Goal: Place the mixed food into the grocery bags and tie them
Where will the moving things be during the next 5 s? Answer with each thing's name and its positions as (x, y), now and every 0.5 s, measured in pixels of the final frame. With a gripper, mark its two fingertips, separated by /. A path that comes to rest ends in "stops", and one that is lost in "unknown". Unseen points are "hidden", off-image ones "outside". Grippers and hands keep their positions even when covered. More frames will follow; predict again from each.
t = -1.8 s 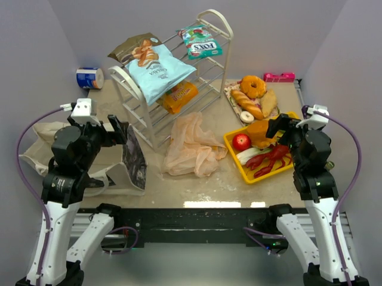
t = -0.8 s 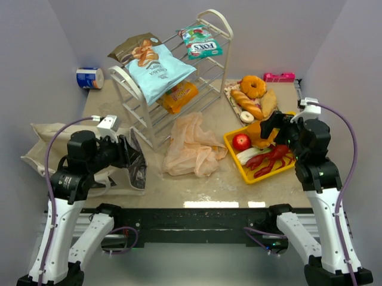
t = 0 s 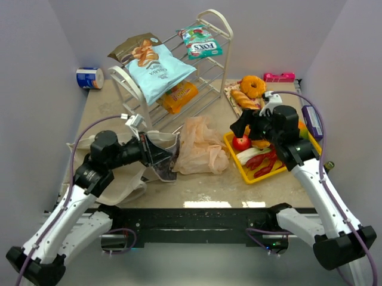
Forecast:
beige canvas tote bag: (121, 167) (156, 176) (155, 172) (156, 180) (158, 178) (158, 172) (158, 162) (158, 159) (168, 152) (172, 149) (171, 149)
peach plastic grocery bag: (200, 148) (210, 139) (211, 138) (211, 138) (211, 138) (211, 136) (211, 134) (212, 132) (216, 129) (218, 127) (218, 127)
robot's left gripper: (172, 153)/(172, 153) (207, 146)/(207, 146) (187, 128)/(202, 136) (146, 125)/(168, 133) (152, 142)/(171, 155) (160, 145)/(160, 145) (161, 136)/(161, 136) (164, 134)/(164, 134) (156, 123)/(156, 123) (145, 114)/(162, 124) (142, 77)/(166, 94)
robot's right gripper: (232, 126)/(249, 125) (222, 126)/(239, 126) (210, 132)/(224, 131) (187, 143)/(202, 139) (191, 133)/(197, 132) (193, 134)/(212, 129) (187, 172)/(201, 168) (168, 177)/(175, 175) (194, 168)/(194, 168) stops

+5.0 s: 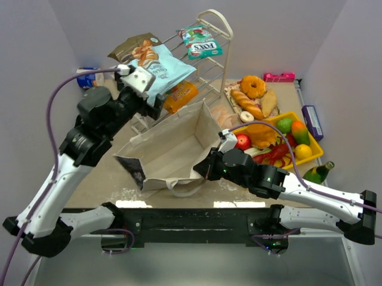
beige canvas tote bag: (171, 149) (171, 149) (171, 149) (171, 149) (171, 149) (171, 149) (172, 149) (173, 149) (174, 149) (166, 150) (154, 150)
light blue and brown chip bag: (152, 66) (154, 64) (158, 59) (163, 53) (179, 90) (180, 120) (175, 132) (173, 154) (171, 167) (160, 170) (146, 171)
peach plastic grocery bag: (218, 127) (218, 127) (218, 127) (218, 127) (218, 127) (218, 127) (218, 127) (218, 127) (219, 127) (216, 130) (211, 133)
robot's left gripper: (142, 77)/(166, 94) (151, 74)/(173, 91) (157, 80)/(161, 82) (158, 61)/(158, 61) (166, 89)/(166, 89) (165, 123)/(165, 123) (157, 129)/(157, 129) (160, 144)/(160, 144) (146, 119)/(165, 132) (156, 128)/(167, 135) (140, 123)/(140, 123)
robot's right gripper: (195, 167)/(195, 167) (194, 166)/(194, 166) (194, 166)/(194, 166) (194, 166)/(194, 166) (194, 165)/(194, 165) (195, 164)/(195, 164) (195, 164)/(195, 164) (197, 164)/(197, 164) (197, 163)/(197, 163) (195, 163)/(195, 163) (167, 170)/(167, 170)

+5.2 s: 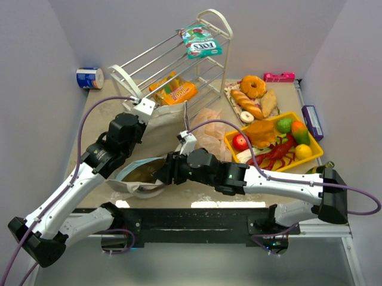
teal Fox's candy bag: (200, 42) (200, 42) (200, 42) (200, 42) (198, 47) (192, 67) (186, 87) (172, 131) (153, 153) (146, 156) (147, 153)
robot's right gripper: (154, 174)/(163, 171) (191, 122)/(214, 115) (186, 64)/(211, 57) (182, 54)/(204, 44) (194, 49)/(203, 45) (200, 42)/(200, 42) (206, 79)/(206, 79) (181, 124)/(181, 124) (162, 145)/(162, 145) (155, 158)/(169, 141) (193, 111)/(213, 98)

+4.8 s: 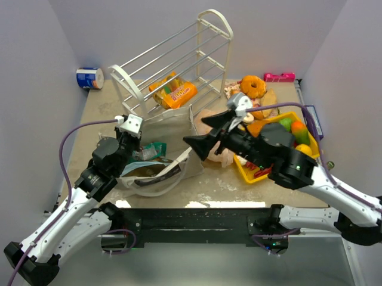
beige canvas tote bag: (153, 153) (150, 154) (147, 155) stops
teal Fox's candy bag: (148, 153) (144, 153) (141, 153) (140, 153) (140, 153) (141, 153) (141, 153) (140, 154) (138, 157) (139, 157) (142, 156)
orange snack bag: (173, 92) (173, 92) (173, 92) (173, 92) (178, 92) (198, 98) (205, 113) (171, 131) (162, 145) (163, 155) (165, 157)
robot's left gripper: (140, 125)/(140, 125) (137, 125)/(137, 125) (122, 125)/(122, 125) (122, 125)/(122, 125) (123, 125)/(123, 125) (125, 125)/(125, 125) (127, 125)/(127, 125) stops
robot's right gripper: (182, 137)/(199, 119) (205, 95)/(223, 89) (189, 96)/(206, 91) (182, 94)/(197, 92) (185, 87)/(185, 87) (208, 84)/(208, 84) (212, 106)/(212, 106) (176, 130)/(176, 129) (160, 138)/(160, 138) (151, 152)/(166, 132) (182, 121)/(202, 106)

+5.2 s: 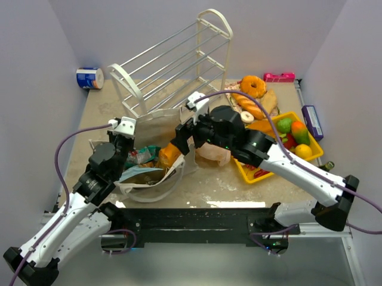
beige canvas tote bag: (146, 154) (137, 162) (121, 166) (110, 163) (89, 163) (84, 162) (82, 160) (81, 159) stops
light blue and brown chip bag: (140, 176) (133, 180) (114, 183) (99, 182) (83, 185) (77, 186) (69, 185) (67, 183) stops
teal Fox's candy bag: (142, 156) (138, 158) (118, 161) (103, 161) (90, 164) (88, 163) hidden hidden (82, 163) stops
orange snack bag: (166, 156) (155, 166) (131, 170) (113, 168) hidden hidden (100, 163) hidden hidden hidden hidden
peach plastic grocery bag: (208, 137) (204, 142) (198, 147) (196, 152) (196, 153) (196, 153) (196, 153) (196, 153) (196, 153) (196, 150) (195, 143)
robot's left gripper: (129, 124)/(129, 124) (123, 117)/(123, 117) (106, 112)/(108, 113) (81, 112)/(108, 111) (81, 110)/(110, 109) (85, 109)/(115, 111) (113, 103)/(138, 112) (160, 112)/(180, 127) (172, 155)/(189, 164) (175, 163)/(191, 169) (179, 166)/(179, 166)
robot's right gripper: (172, 140)/(188, 124) (155, 159)/(156, 158) (131, 165)/(132, 165) (112, 160)/(113, 159) (90, 157)/(91, 157) (90, 171)/(102, 161) (171, 143)/(186, 133) (206, 169)/(224, 163) (205, 175)/(218, 169) (207, 175)/(216, 171) (224, 157)/(224, 157)

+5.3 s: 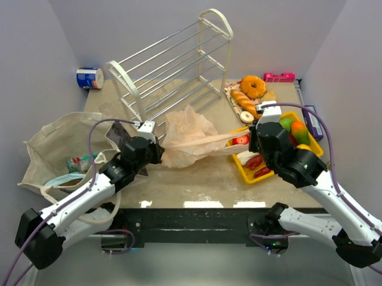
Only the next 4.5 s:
peach plastic grocery bag: (194, 138) (194, 137) (191, 137) (189, 139) (189, 140) (188, 142) (188, 143) (187, 142) (184, 138) (180, 130)
robot's left gripper: (162, 149)/(162, 149) (169, 136)/(174, 138) (153, 123)/(171, 131) (169, 143)/(183, 156) (177, 146)/(179, 148) (168, 146)/(168, 146) (161, 144)/(161, 144) (160, 145)/(160, 145) (158, 144)/(158, 144) (139, 136)/(139, 136)
robot's right gripper: (252, 132)/(252, 132) (224, 144)/(224, 144) (190, 151)/(190, 151) (171, 143)/(171, 143) (168, 138)/(168, 138) (188, 131)/(200, 129) (196, 162)/(211, 159) (187, 176)/(199, 169) (193, 174)/(194, 173) (229, 135)/(229, 135)

